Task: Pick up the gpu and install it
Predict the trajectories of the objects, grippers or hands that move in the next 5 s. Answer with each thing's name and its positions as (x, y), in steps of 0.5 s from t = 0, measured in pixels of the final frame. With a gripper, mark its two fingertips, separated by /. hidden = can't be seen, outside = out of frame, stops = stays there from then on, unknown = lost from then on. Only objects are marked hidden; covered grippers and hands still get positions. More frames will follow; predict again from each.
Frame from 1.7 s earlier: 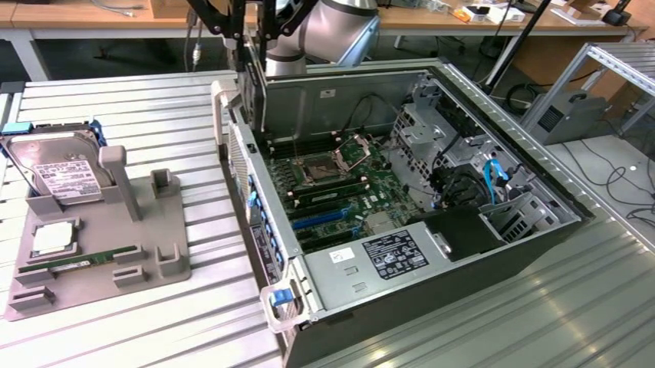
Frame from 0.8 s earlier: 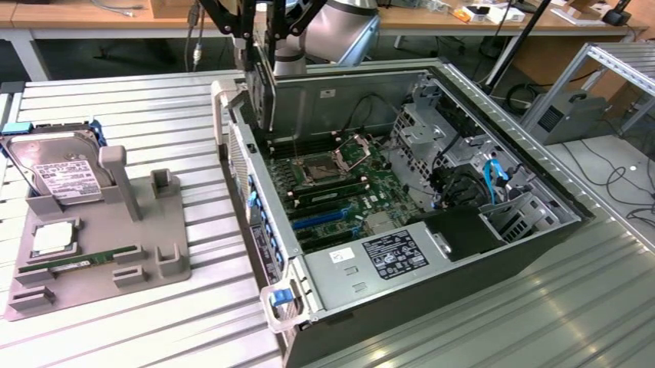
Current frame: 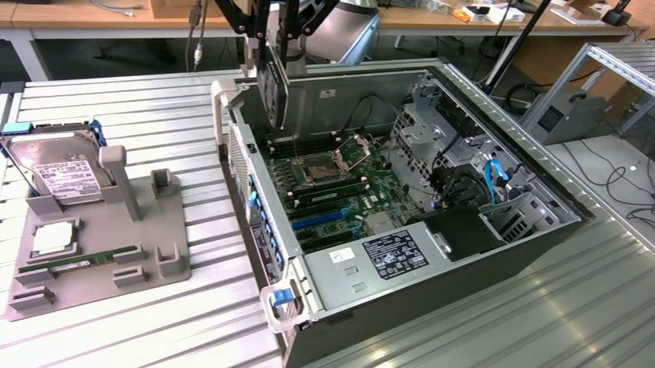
graphics card: (272, 84) (277, 84) (281, 83) (285, 83) (290, 83) (295, 83) (303, 84) (315, 85) (319, 87) (323, 88) (324, 90)
gripper: (279, 64)/(263, 65) (284, 64)/(268, 65) (289, 64)/(274, 64) (293, 64)/(279, 64) (297, 63)/(282, 64) (303, 63)/(289, 64) (311, 65)/(297, 65) (319, 68)/(305, 68) (324, 70)/(311, 70) (329, 72)/(315, 72) (332, 73)/(319, 73)

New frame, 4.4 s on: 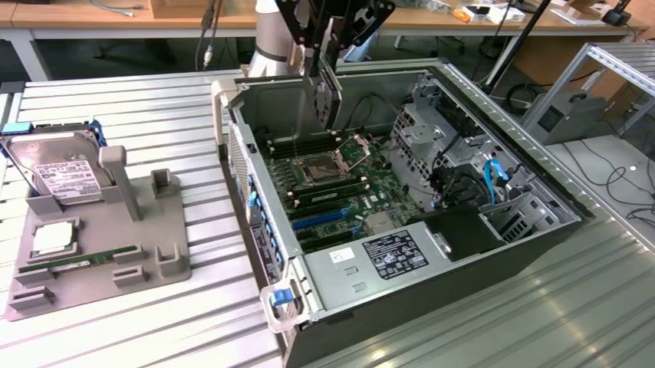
graphics card: (322, 88) (324, 89) (326, 91) (328, 92) (329, 94) (330, 95) (330, 98) (328, 101) (327, 104) (327, 109) (328, 113)
gripper: (327, 71)/(314, 71) (331, 73)/(318, 73) (334, 74)/(321, 75) (336, 76)/(323, 77) (337, 79)/(324, 79) (337, 81)/(325, 81) (337, 83)/(324, 83) (336, 86)/(324, 86) (335, 90)/(323, 91) (335, 94)/(322, 95) (334, 101)/(323, 102)

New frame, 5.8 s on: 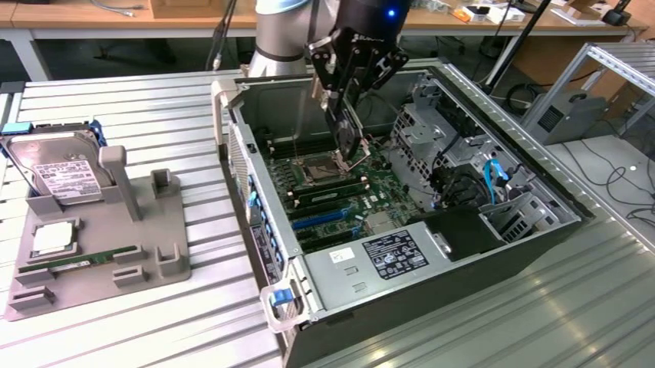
graphics card: (342, 119) (351, 120) (358, 121) stops
gripper: (348, 108)/(337, 109) (356, 111)/(345, 112) (367, 114)/(356, 114) stops

